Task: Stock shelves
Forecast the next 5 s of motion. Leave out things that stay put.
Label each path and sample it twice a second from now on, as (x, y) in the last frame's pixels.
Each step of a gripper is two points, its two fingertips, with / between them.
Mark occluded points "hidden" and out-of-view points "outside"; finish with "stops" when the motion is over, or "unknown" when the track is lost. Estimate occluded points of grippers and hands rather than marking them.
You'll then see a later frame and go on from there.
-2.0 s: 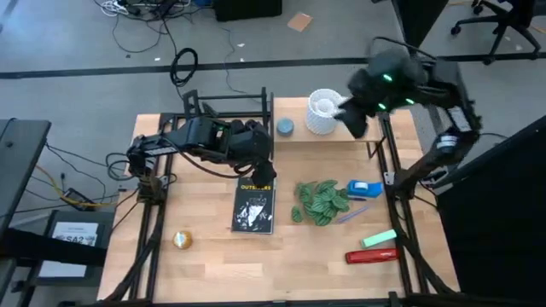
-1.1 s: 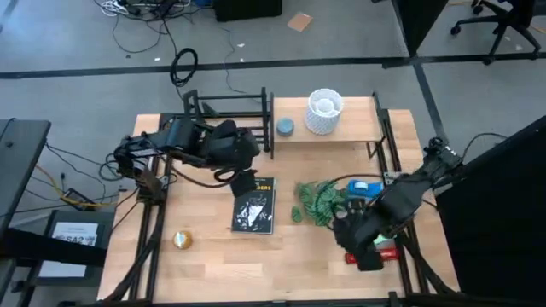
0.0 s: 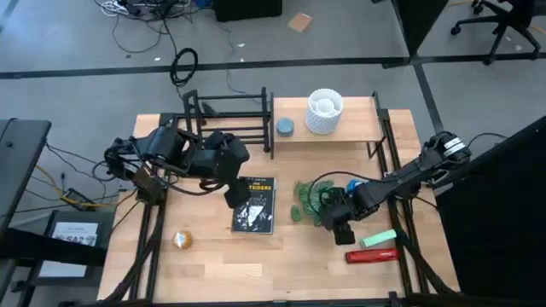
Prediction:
potted green plant: (322, 203) (322, 204) (332, 185) (345, 161) (357, 112) (363, 107) (363, 107) stops
left gripper: (248, 182)/(238, 165) (248, 182)/(238, 165) (248, 182)/(238, 164) (248, 182)/(239, 164) (256, 176)/(243, 158) (263, 169)/(247, 151) stops
right gripper: (325, 221)/(326, 204) (325, 218)/(326, 205) (334, 197)/(334, 185) (344, 171)/(345, 159) (357, 124)/(357, 113) (362, 117)/(363, 106) (362, 117)/(363, 106) (362, 118)/(363, 104) (363, 119)/(363, 100) (371, 115)/(372, 94) (359, 165)/(357, 150)

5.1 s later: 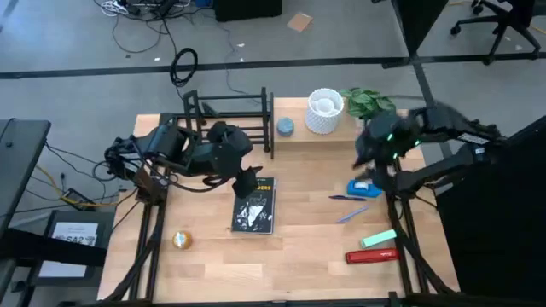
light purple pen: (353, 214) (353, 214) hidden hidden hidden (324, 113) (323, 111) (322, 107) (320, 104) stops
left gripper: (263, 167)/(248, 150) (250, 184)/(238, 166) (246, 187)/(235, 169) (248, 186)/(238, 168) (252, 184)/(242, 165) (256, 182)/(246, 163) (261, 177)/(249, 158) (267, 171)/(253, 153) (273, 166)/(256, 149) stops
right gripper: (355, 178)/(352, 165) (346, 218)/(342, 203) (349, 219)/(345, 210) (343, 189)/(340, 182) (335, 151)/(332, 145) (327, 113)/(325, 108) (323, 100)/(322, 95) (320, 93)/(321, 88) (318, 87)/(320, 81) (325, 101)/(328, 90) (338, 158)/(338, 147)

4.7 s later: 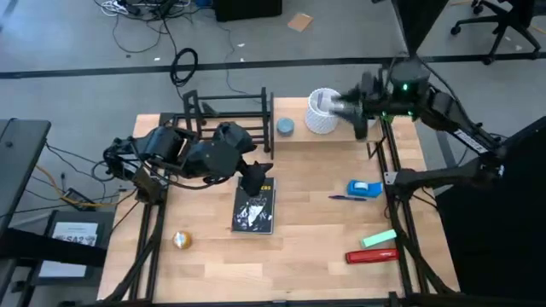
dark blue pen: (347, 198) (347, 198) (346, 200) (344, 202) (343, 204) (326, 211) (320, 222) (319, 219) (315, 213) (312, 206) (311, 185)
left gripper: (274, 165)/(257, 148) (274, 165)/(258, 148) (274, 166)/(259, 149) (274, 167)/(259, 150) (275, 167)/(259, 150) (275, 167)/(259, 150) (275, 169)/(259, 152) (275, 172)/(259, 155) (275, 171)/(259, 155) (275, 171)/(259, 154) (286, 164)/(271, 147)
right gripper: (329, 112)/(331, 99) (344, 189)/(342, 178) (343, 194)/(341, 185) (342, 200)/(340, 192) (340, 205)/(340, 199) (328, 202)/(326, 195) (314, 217)/(312, 209) (309, 228)/(305, 218) (309, 219)/(306, 212) (309, 211)/(307, 206) (309, 188)/(308, 184)

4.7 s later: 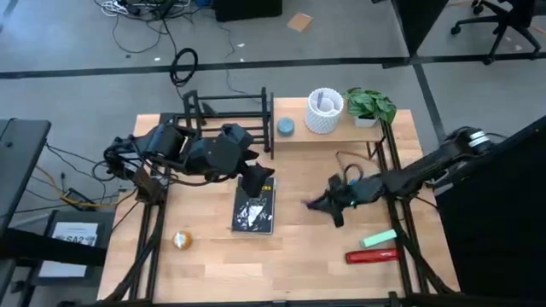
dark blue pen: (311, 204) (311, 172) (312, 141) (313, 109) (314, 111) (318, 115) (322, 119) (322, 122) (322, 124) (322, 125) (323, 115)
left gripper: (275, 171)/(259, 154) (293, 160)/(279, 141) (311, 149)/(299, 128) (329, 138)/(318, 115) (328, 139)/(321, 127) (323, 138)/(319, 129) (318, 137)/(317, 132) (317, 138)/(316, 134) (317, 140)/(316, 136) (317, 141)/(315, 135) (312, 142)/(307, 132)
right gripper: (309, 207)/(307, 204) (309, 175)/(308, 171) (308, 144)/(309, 139) (308, 112)/(310, 107) (308, 113)/(311, 107) (315, 122)/(318, 113) (323, 130)/(325, 119) (324, 128)/(327, 112) (312, 124)/(315, 111) (319, 117)/(320, 112) (318, 104)/(320, 98)

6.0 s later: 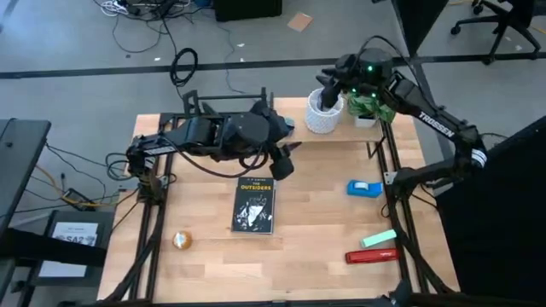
blue tape dispenser: (364, 188) (364, 188) (364, 188) (364, 188) (364, 188) (364, 188) (364, 188) (364, 191) (349, 193) (314, 191) (298, 189)
left gripper: (302, 143)/(293, 127) (280, 155)/(273, 139) (266, 175)/(261, 158) (259, 186)/(254, 169) (253, 188)/(248, 172) (248, 191)/(242, 174) stops
right gripper: (317, 78)/(322, 71) (340, 105)/(344, 95) (329, 148)/(330, 137) (323, 175)/(323, 163) (335, 183)/(335, 170) (347, 191)/(347, 176) (351, 193)/(351, 178) (354, 194)/(355, 182) (343, 194)/(342, 185) (316, 186)/(307, 185) (311, 185)/(297, 187)

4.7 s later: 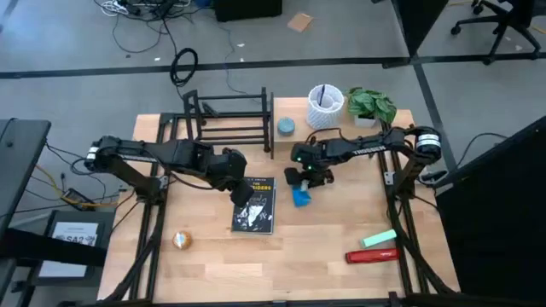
blue tape dispenser: (299, 190) (298, 189) (298, 188) (298, 188) hidden hidden hidden hidden (287, 159) hidden hidden
left gripper: (248, 190)/(242, 174) (248, 187)/(240, 171) (243, 192)/(237, 178) (229, 191)/(226, 177) (222, 187)/(219, 173) (224, 185)/(221, 171) (225, 183)/(222, 170) (228, 183)/(225, 169) stops
right gripper: (305, 183)/(293, 185) (316, 188)/(302, 189) (312, 202)/(297, 204) (307, 202)/(292, 203) (305, 195)/(292, 197) (300, 182)/(289, 183) (294, 162)/(283, 164) (296, 168)/(284, 170) (297, 174)/(286, 176) (294, 166)/(284, 168) (291, 157)/(282, 158)

